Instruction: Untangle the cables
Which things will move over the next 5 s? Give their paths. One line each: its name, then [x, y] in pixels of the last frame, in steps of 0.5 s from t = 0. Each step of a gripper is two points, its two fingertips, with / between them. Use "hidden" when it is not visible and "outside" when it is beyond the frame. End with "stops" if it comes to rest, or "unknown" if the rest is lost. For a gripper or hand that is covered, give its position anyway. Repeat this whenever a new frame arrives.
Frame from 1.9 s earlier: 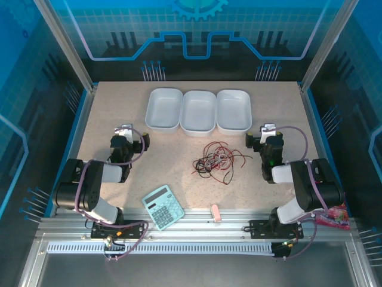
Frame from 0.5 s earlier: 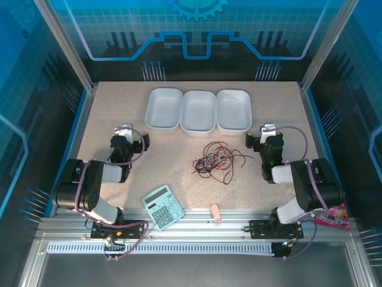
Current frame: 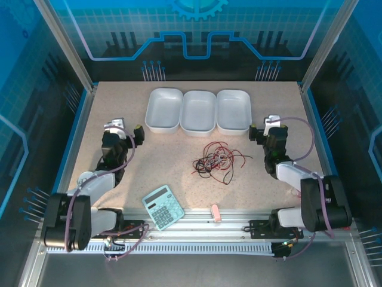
short black cable: [227, 169] [227, 169] [227, 169] [227, 169] [227, 169] [229, 167] [232, 160] [236, 151] [238, 139] [236, 128] [235, 119]
long black cable: [210, 164] [210, 164] [210, 164] [210, 164] [210, 164] [210, 164] [212, 163] [227, 164] [227, 157] [229, 166] [230, 169]
curled black cable: [215, 164] [215, 164] [215, 164] [215, 164] [215, 164] [215, 164] [216, 164] [230, 164] [230, 157] [232, 163] [233, 165]
red cable: [220, 158] [220, 158] [220, 158] [220, 158] [220, 158] [220, 158] [220, 158] [229, 157] [228, 155] stops
white cable: [217, 160] [217, 160] [217, 160] [217, 160] [217, 160] [218, 160] [220, 159] [230, 157] [235, 152] [229, 157] [227, 158]
robot's left gripper: [117, 128]/[138, 126] [146, 134]/[165, 135] [178, 157]/[197, 161] [185, 159]/[200, 163] [190, 158]/[205, 162] [194, 159]/[203, 162] [198, 161]/[200, 161] [196, 160]/[198, 161] [194, 154]/[210, 160] [194, 145]/[212, 151] [193, 142]/[211, 149]
robot's right gripper: [255, 126]/[277, 126] [252, 136]/[275, 139] [246, 166]/[260, 169] [232, 183]/[241, 185] [228, 179]/[234, 181] [232, 175]/[233, 175] [240, 159]/[240, 159] [244, 148]/[244, 148] [245, 131]/[245, 131] [243, 121]/[244, 121] [239, 109]/[240, 109]

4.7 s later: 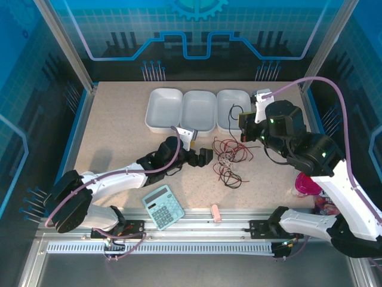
short black cable: [235, 124] [234, 115] [234, 110] [233, 110] [243, 117] [261, 109] [250, 108] [239, 107] [233, 104] [243, 96] [235, 101]
robot's left gripper: [194, 143]/[212, 150] [190, 141]/[208, 147] [178, 141]/[198, 145] [180, 142]/[199, 146] [187, 139]/[205, 145] [190, 138]/[208, 144] [195, 136]/[212, 145] [204, 132]/[219, 143] [186, 131]/[204, 139] [174, 134]/[193, 139] [171, 137]/[191, 141]
robot's right gripper: [241, 116]/[242, 116] [239, 103]/[240, 103] [244, 77]/[245, 76] [241, 91]/[242, 91] [256, 112]/[256, 111] [280, 102]/[281, 102] [259, 96]/[260, 96] [243, 100]/[243, 100] [254, 83]/[255, 83] [259, 68]/[260, 67] [257, 77]/[258, 77]

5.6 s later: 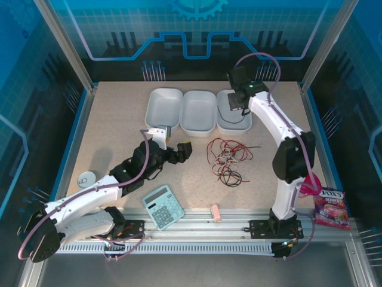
long black cable: [230, 168] [230, 168] [230, 168] [230, 168] [230, 168] [230, 168] [229, 163] [227, 156] [224, 138] [224, 119] [225, 115]
white cable: [227, 157] [227, 157] [227, 157] [227, 157] [227, 157] [227, 157] [225, 155] [224, 152] [224, 146] [220, 145] [218, 146]
robot's left gripper: [169, 138]/[189, 142] [169, 140]/[188, 143] [169, 140]/[189, 143] [173, 142]/[193, 146] [182, 145]/[200, 148] [188, 144]/[206, 148] [192, 135]/[211, 137] [195, 137]/[214, 140] [201, 136]/[218, 141] [204, 138]/[220, 144] [196, 142]/[212, 146]
robot's right gripper: [241, 102]/[241, 102] [234, 119]/[238, 118] [232, 113]/[245, 112] [236, 138]/[248, 138] [233, 152]/[241, 154] [233, 151]/[237, 152] [229, 140]/[230, 140] [227, 126]/[228, 126] [232, 97]/[232, 97] [233, 78]/[234, 78] [238, 70]/[238, 70]

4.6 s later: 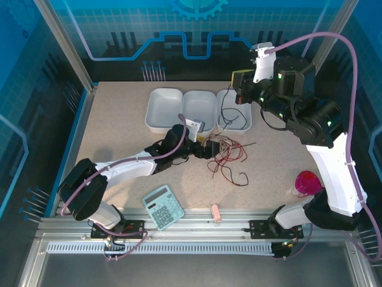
long black cable: [224, 116] [225, 115] [225, 114] [226, 112] [228, 109] [227, 109] [225, 111] [223, 112] [223, 113] [221, 111] [227, 109]
robot's left gripper: [203, 139]/[219, 145] [195, 142]/[211, 145] [193, 146]/[204, 153] [197, 149]/[208, 157] [199, 142]/[209, 152] [194, 139]/[202, 149] [197, 140]/[201, 145] [200, 139]/[205, 146] [204, 142]/[205, 144] [201, 145]/[201, 145] [191, 161]/[191, 161]
robot's right gripper: [235, 75]/[235, 75] [238, 69]/[239, 68] [245, 67]/[245, 66] [252, 59]/[253, 59] [252, 49]/[252, 49] [241, 59]/[241, 59] [241, 61]/[241, 60] [240, 61]/[241, 60] [239, 61]/[240, 61] [240, 60]/[240, 60] [268, 42]/[269, 42]

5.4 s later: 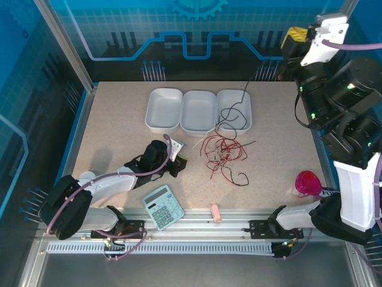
long black cable: [235, 109] [257, 99] [260, 100] hidden hidden [215, 105] [232, 106] [240, 102] [239, 106] [239, 110] [236, 112]
white cable: [213, 148] [211, 147] [209, 148] [208, 148] [206, 149] [205, 147] [206, 151] [208, 156] stops
robot's left gripper: [186, 161]/[186, 161] [178, 159]/[178, 159] [167, 156]/[167, 156] [164, 155]/[164, 155] [164, 155]/[165, 155] [168, 145]/[168, 145] [181, 157]/[181, 157] [183, 160]/[184, 160] stops
robot's right gripper: [292, 31]/[293, 31] [354, 15]/[355, 15] [362, 10]/[364, 10] outside outside [272, 33]/[272, 33] [238, 37]/[238, 36] [249, 33]/[250, 33] [246, 42]/[247, 42] [251, 48]/[252, 48] [240, 74]/[241, 74]

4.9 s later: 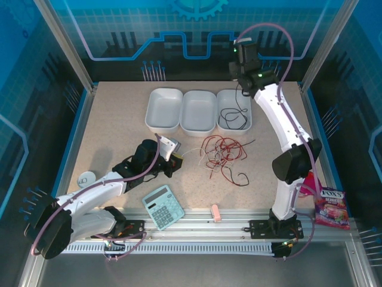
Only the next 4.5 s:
white cable: [208, 156] [208, 155] [208, 155] [208, 155] [208, 153] [207, 151] [206, 149] stops
robot's left gripper: [183, 160]/[183, 160] [182, 159]/[182, 159] [182, 159]/[182, 159] [182, 159]/[182, 159] [183, 154]/[183, 154] [184, 149]/[184, 149] [180, 146]/[180, 146] stops
robot's right gripper: [242, 65]/[243, 65] [238, 83]/[238, 83] [233, 97]/[234, 97] [233, 104]/[235, 104] [232, 102]/[246, 103] [235, 122]/[257, 125] [242, 162]/[255, 165] [244, 184]/[255, 189] [238, 182]/[247, 189] [238, 182]/[240, 184]

